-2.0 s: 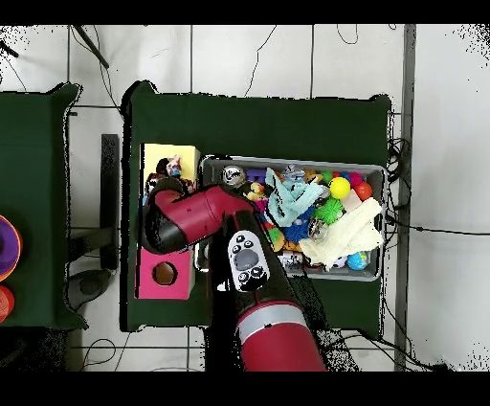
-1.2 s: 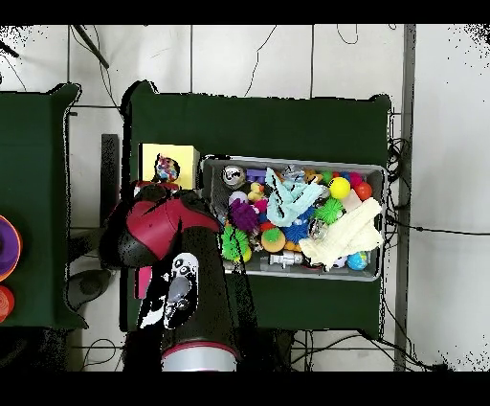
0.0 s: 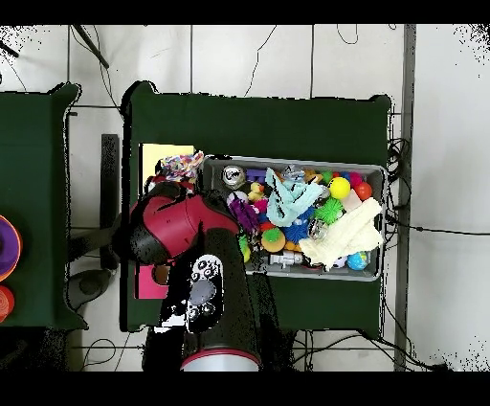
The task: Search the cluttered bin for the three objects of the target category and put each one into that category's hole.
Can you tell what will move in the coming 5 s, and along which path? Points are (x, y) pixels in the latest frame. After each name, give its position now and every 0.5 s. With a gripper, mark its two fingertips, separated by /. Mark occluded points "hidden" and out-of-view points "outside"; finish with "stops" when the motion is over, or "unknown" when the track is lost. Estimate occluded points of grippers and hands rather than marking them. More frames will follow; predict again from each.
multicolored rope toy: (179, 166) (179, 166) (178, 167) (173, 166) (168, 168) (168, 169) (166, 167) (165, 163) stops
gripper: (173, 170)/(189, 173) (172, 170)/(189, 173) (169, 170)/(185, 174) (172, 174)/(172, 174) (165, 179)/(165, 179) (165, 176)/(165, 176) (172, 164)/(172, 164) (172, 154)/(172, 154) (173, 153)/(173, 153) (174, 153)/(175, 153) (178, 153)/(180, 154)

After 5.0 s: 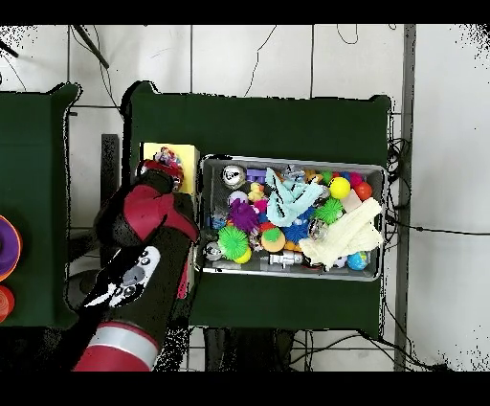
gripper: (179, 154)/(182, 155) (177, 158)/(183, 161) (175, 162)/(183, 166) (170, 164)/(179, 170) (166, 169)/(177, 176) (166, 170)/(177, 177) (166, 170)/(177, 177) (168, 176)/(169, 177) (157, 179)/(157, 179) (160, 179)/(160, 179) (167, 181)/(167, 181)

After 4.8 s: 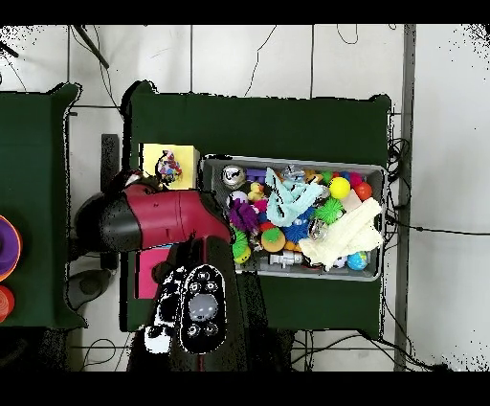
stack of nested colorful bowls: (4, 248) (4, 248) (4, 248) (4, 248) (5, 247) (8, 242) stops
gripper: (163, 179)/(163, 179) (170, 183)/(170, 183) (182, 186)/(182, 186) (191, 177)/(191, 177) (192, 168)/(192, 168) (179, 156)/(179, 156) (164, 146)/(164, 146) (166, 147)/(166, 147) (172, 146)/(172, 146) stops

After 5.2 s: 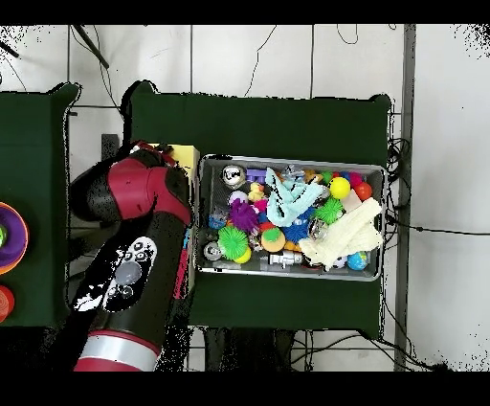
gripper: (173, 145)/(173, 145) (173, 146)/(173, 146) (173, 147)/(173, 147) (171, 150)/(171, 150) (170, 158)/(170, 158) (169, 170)/(169, 170) (166, 176)/(166, 176) (168, 176)/(168, 176) (168, 173)/(171, 175) stops

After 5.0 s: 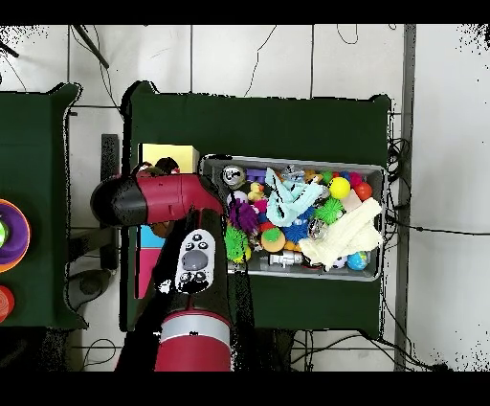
gripper: (168, 171)/(173, 174) (171, 175)/(171, 175) (171, 175)/(171, 175) (168, 175)/(168, 175) (164, 173)/(164, 173) (159, 169)/(159, 169) (157, 170)/(157, 170) (157, 170)/(157, 170) (162, 170)/(162, 170) (169, 166)/(169, 166) (174, 168)/(174, 168)

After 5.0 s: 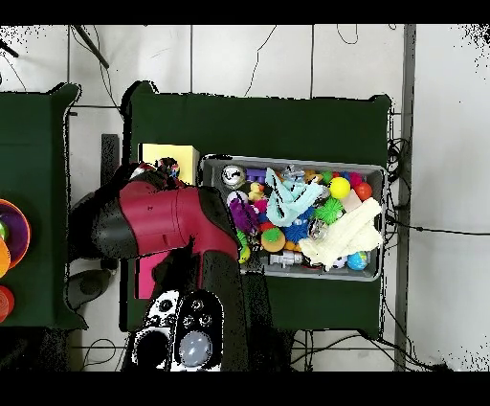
orange bowl: (2, 257) (1, 261) hidden hidden hidden (2, 293) (6, 290) (9, 288) (9, 286) stops
gripper: (173, 167)/(173, 167) (173, 171)/(173, 171) (169, 182)/(169, 182) (174, 192)/(174, 192) (183, 194)/(183, 194) (186, 190)/(186, 190) (183, 183)/(183, 183) (177, 173)/(177, 173) (172, 150)/(172, 150) (174, 147)/(174, 147) (174, 142)/(174, 142)

